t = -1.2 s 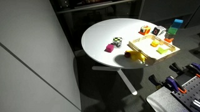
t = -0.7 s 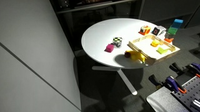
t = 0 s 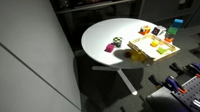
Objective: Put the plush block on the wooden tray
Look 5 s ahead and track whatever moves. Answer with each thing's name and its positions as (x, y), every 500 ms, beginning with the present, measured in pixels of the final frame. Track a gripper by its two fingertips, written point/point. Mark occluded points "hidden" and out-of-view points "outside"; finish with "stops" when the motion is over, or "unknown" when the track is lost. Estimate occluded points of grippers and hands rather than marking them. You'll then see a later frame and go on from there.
robot gripper: (181, 7)/(188, 7) (165, 17)/(171, 15) (158, 20)/(164, 18) (158, 21)/(163, 19) (152, 25)/(156, 23) (145, 30)/(149, 27) (140, 34)/(143, 31) (134, 36)/(136, 33) (128, 39)/(130, 36) (125, 41)/(127, 37) (123, 42)/(124, 38)

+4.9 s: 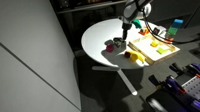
checkered plush block: (117, 42) (117, 43) (117, 42) (117, 40) (118, 37) (121, 34) (128, 31) (139, 28) (152, 26) (158, 27) (155, 51)
robot gripper: (123, 42)/(125, 38) (121, 44)/(122, 39) (119, 44)/(121, 40) (120, 42)/(121, 38) (120, 39)/(122, 35) (123, 35)/(125, 32) (130, 32)/(132, 29) (142, 30)/(143, 27) (154, 28)/(156, 25) (161, 21)/(164, 19) (163, 15)/(169, 12)

